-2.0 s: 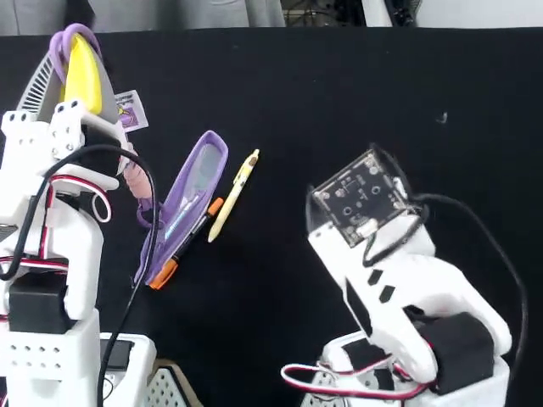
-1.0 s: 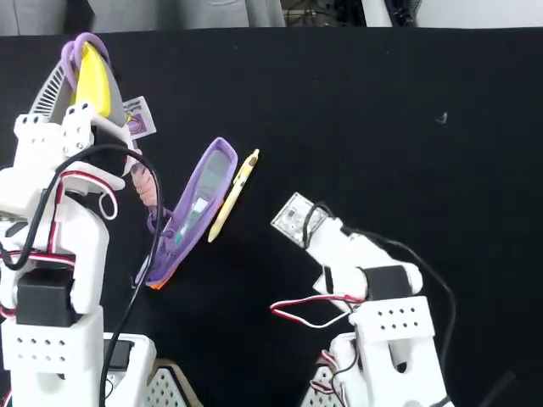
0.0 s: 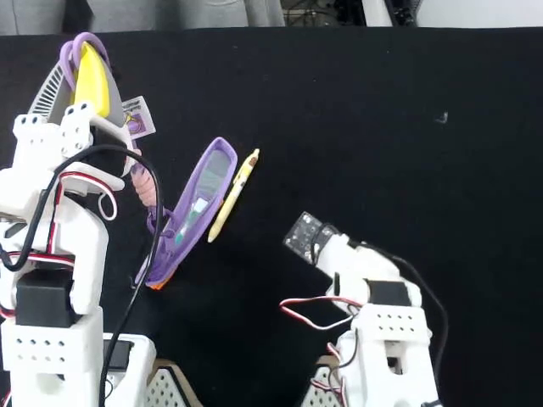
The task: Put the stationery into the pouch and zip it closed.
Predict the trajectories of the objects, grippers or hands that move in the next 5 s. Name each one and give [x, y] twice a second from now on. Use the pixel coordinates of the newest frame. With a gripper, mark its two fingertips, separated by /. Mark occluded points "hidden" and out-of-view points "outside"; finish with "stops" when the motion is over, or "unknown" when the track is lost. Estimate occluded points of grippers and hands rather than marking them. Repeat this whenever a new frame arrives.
purple mesh pouch: [190, 211] [190, 211] [190, 211] [188, 211] [181, 209] [179, 209] [176, 210] [173, 210] [171, 208] [169, 207] [167, 206]
cream pen: hidden hidden hidden hidden [286, 89] [247, 109] [208, 129] [176, 145] hidden hidden hidden
green and white glue stick: [190, 222] [190, 222] [190, 222] [188, 222] [179, 220] [176, 220] [174, 219] [172, 219] [172, 223] [172, 227] [172, 229]
left gripper: [70, 53]/[87, 44] [70, 53]/[87, 44] [70, 53]/[87, 44] [62, 54]/[80, 45] [32, 59]/[48, 48] [29, 60]/[44, 49] [25, 61]/[41, 49] [21, 62]/[35, 50] [13, 66]/[22, 53] [5, 70]/[8, 56] [0, 72]/[0, 58]
right gripper: [345, 267]/[354, 259] [348, 252]/[356, 244] [347, 225]/[356, 217] [325, 148]/[335, 140] [273, 85]/[287, 76] [231, 102]/[246, 92] [189, 120]/[206, 108] [155, 135]/[172, 122] [150, 142]/[166, 130] [145, 149]/[160, 138] [140, 155]/[155, 145]

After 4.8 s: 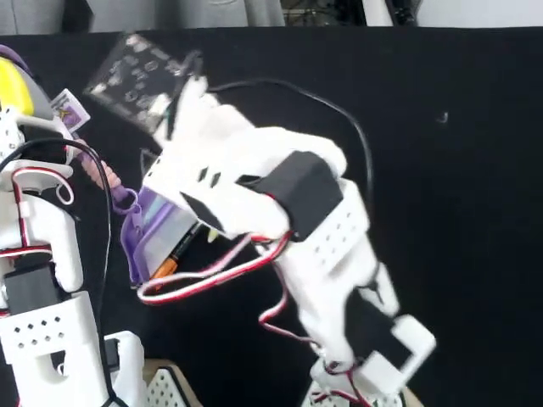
purple mesh pouch: [167, 206] [166, 206] [162, 207] [164, 205] [165, 204] [165, 203] [165, 202] [165, 202] [158, 199] [144, 193] [141, 192]
cream pen: hidden hidden hidden hidden hidden hidden [161, 208] [160, 208] [156, 205] [147, 199] [145, 198]
green and white glue stick: [172, 229] [172, 229] [161, 222] hidden hidden hidden [170, 234] stops
left gripper: [0, 72]/[0, 58] [0, 72]/[0, 58] [0, 73]/[0, 58] [0, 73]/[0, 58] [0, 73]/[0, 59] [0, 74]/[1, 60] [0, 75]/[1, 61] [0, 77]/[0, 63] [0, 86]/[0, 72] [0, 101]/[0, 84] [0, 103]/[0, 86]
right gripper: [143, 153]/[157, 142] [136, 159]/[151, 148] [149, 181]/[174, 154] [159, 205]/[186, 160] [181, 189]/[210, 143] [205, 162]/[236, 120] [229, 136]/[263, 98] [234, 172]/[277, 129] [269, 151]/[308, 128] [264, 165]/[303, 150] [237, 174]/[275, 163]

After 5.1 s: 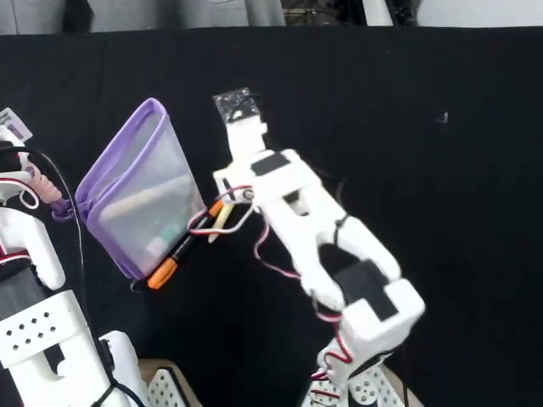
purple mesh pouch: [141, 192] [141, 192] [141, 192] [142, 192] [149, 195] [158, 199] [163, 204] [163, 207] [156, 222] [143, 247] [140, 243]
cream pen: [145, 198] [145, 198] [145, 198] [146, 198] [152, 205] [161, 213] [164, 218] [165, 220] [156, 233] [143, 253] [142, 247]
yellow pen: [233, 195] [233, 195] [240, 190] [247, 184] [236, 145] [219, 97] [188, 117] [165, 139] [159, 144] [154, 156] [171, 130]
left gripper: [0, 103]/[0, 86] [0, 103]/[0, 86] [0, 104]/[0, 87] [0, 105]/[0, 88] [0, 101]/[0, 85] [0, 95]/[0, 82] [0, 94]/[0, 82] [0, 95]/[0, 82] [0, 95]/[0, 82] [0, 95]/[0, 82] [0, 85]/[0, 72]
right gripper: [231, 176]/[268, 165] [237, 166]/[266, 164] [241, 154]/[261, 152] [244, 142]/[256, 141] [234, 100]/[249, 98] [221, 50]/[241, 47] [179, 64]/[198, 56] [147, 83]/[163, 72] [126, 78]/[142, 68] [100, 73]/[115, 64] [139, 66]/[153, 54]

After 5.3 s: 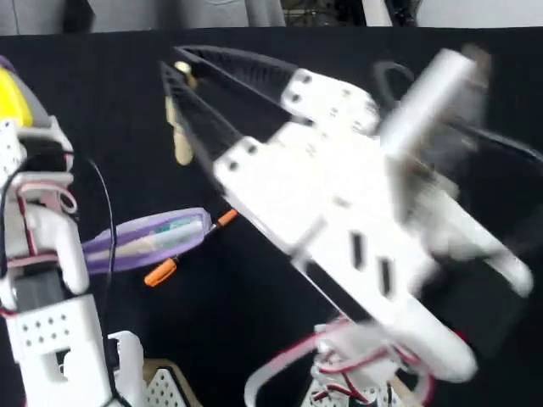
purple mesh pouch: [139, 241] [137, 212] [137, 205] [136, 202] [135, 201] [135, 201] [136, 202] [137, 200] [141, 183] [136, 188] [127, 204]
cream pen: [142, 243] [135, 219] [134, 212] [133, 211] [133, 211] [133, 210] [133, 211] [134, 209] [137, 194] [134, 197] [127, 209]
yellow pen: [181, 114] [217, 132] [232, 132] [245, 144] [221, 151] [192, 161] [156, 186] [157, 206] hidden hidden [164, 200]
green and white glue stick: [170, 226] [163, 206] [161, 201] [160, 199] [160, 199] [160, 199] [160, 200] [160, 203] [164, 213] hidden hidden
left gripper: [0, 80]/[0, 66] [12, 42]/[28, 31] [20, 35]/[37, 24] [15, 33]/[31, 23] [14, 32]/[30, 22] [14, 32]/[30, 21] [15, 32]/[31, 22] [16, 34]/[32, 24] [19, 36]/[34, 27] [12, 42]/[20, 32] [0, 49]/[0, 38]
right gripper: [162, 62]/[176, 48] [213, 86]/[229, 70] [235, 85]/[252, 69] [251, 98]/[267, 84] [224, 119]/[237, 105] [191, 141]/[203, 128] [149, 170]/[158, 159] [149, 194]/[163, 179] [134, 164]/[184, 123] [163, 181]/[229, 120] [210, 228]/[274, 155]

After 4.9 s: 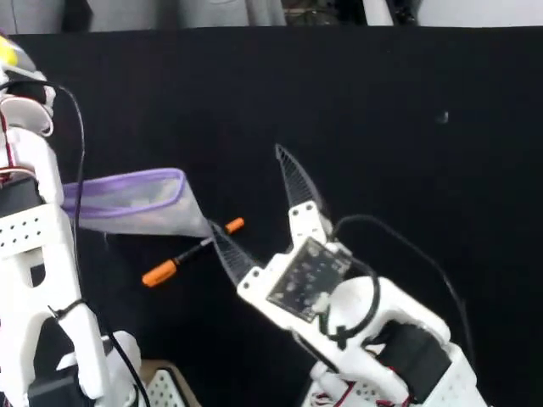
purple mesh pouch: [127, 203] [128, 204] [126, 203] [113, 202] [100, 201] [91, 196] [97, 178] [101, 162] stops
cream pen: [127, 209] [127, 209] [126, 209] [113, 207] [101, 205] [92, 201] [98, 189] [103, 176] stops
yellow pen: [164, 200] [165, 202] [164, 201] [149, 200] [135, 199] [125, 195] [134, 185] [139, 174] stops
orange and black marker: [192, 252] [192, 252] [192, 252] [192, 251] [192, 249] [193, 242] [201, 211] [215, 166] [169, 97] [118, 63] [112, 52]
left gripper: [0, 47]/[0, 36] [0, 56]/[0, 44] [0, 56]/[0, 44] [0, 58]/[0, 46] [0, 61]/[0, 48] [0, 63]/[0, 50] [0, 63]/[0, 50] [0, 63]/[0, 50] [0, 61]/[0, 48] [0, 60]/[0, 47] [0, 55]/[0, 43]
right gripper: [209, 220]/[277, 145] [216, 259]/[261, 192] [195, 284]/[208, 237] [197, 273]/[205, 237] [199, 262]/[201, 236] [205, 247]/[203, 230] [224, 216]/[224, 203] [244, 175]/[246, 163] [206, 123]/[215, 109] [142, 95]/[156, 81] [114, 88]/[130, 76]

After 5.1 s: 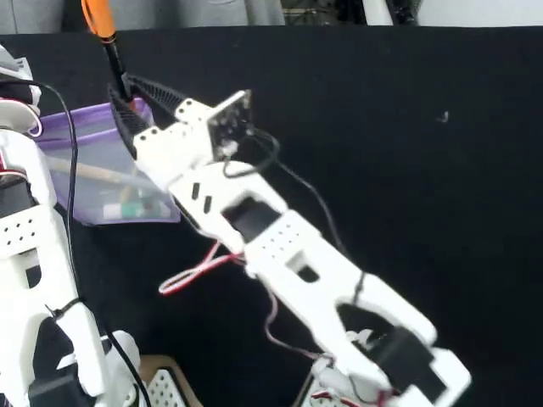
purple mesh pouch: [105, 164] [103, 171] [103, 174] [102, 188] [104, 194] [112, 172] [103, 173] [101, 167] [100, 164] stops
cream pen: [105, 175] [103, 184] [103, 187] hidden hidden [111, 188] [103, 187] [100, 178] [100, 174] [100, 174] [101, 169]
yellow pen: [139, 176] [137, 182] hidden hidden hidden [146, 187] hidden hidden hidden [139, 175] [138, 172]
orange and black marker: [112, 50] [88, 64] [79, 71] [62, 79] [62, 87] [107, 72] [75, 89] [76, 101] [89, 95] [97, 70] [98, 44]
left gripper: [0, 53]/[0, 42] [0, 53]/[0, 41] [0, 53]/[0, 41] [0, 53]/[0, 41] [0, 47]/[1, 36] [0, 23]/[5, 14] [0, 10]/[0, 1] [0, 2]/[0, 0] stops
right gripper: [110, 87]/[126, 76] [89, 106]/[104, 95] [83, 115]/[99, 104] [75, 130]/[90, 114] [84, 134]/[99, 120] [119, 119]/[136, 106] [91, 136]/[107, 124] [81, 143]/[98, 132] [85, 135]/[103, 125] [87, 111]/[107, 101] [89, 86]/[108, 76]

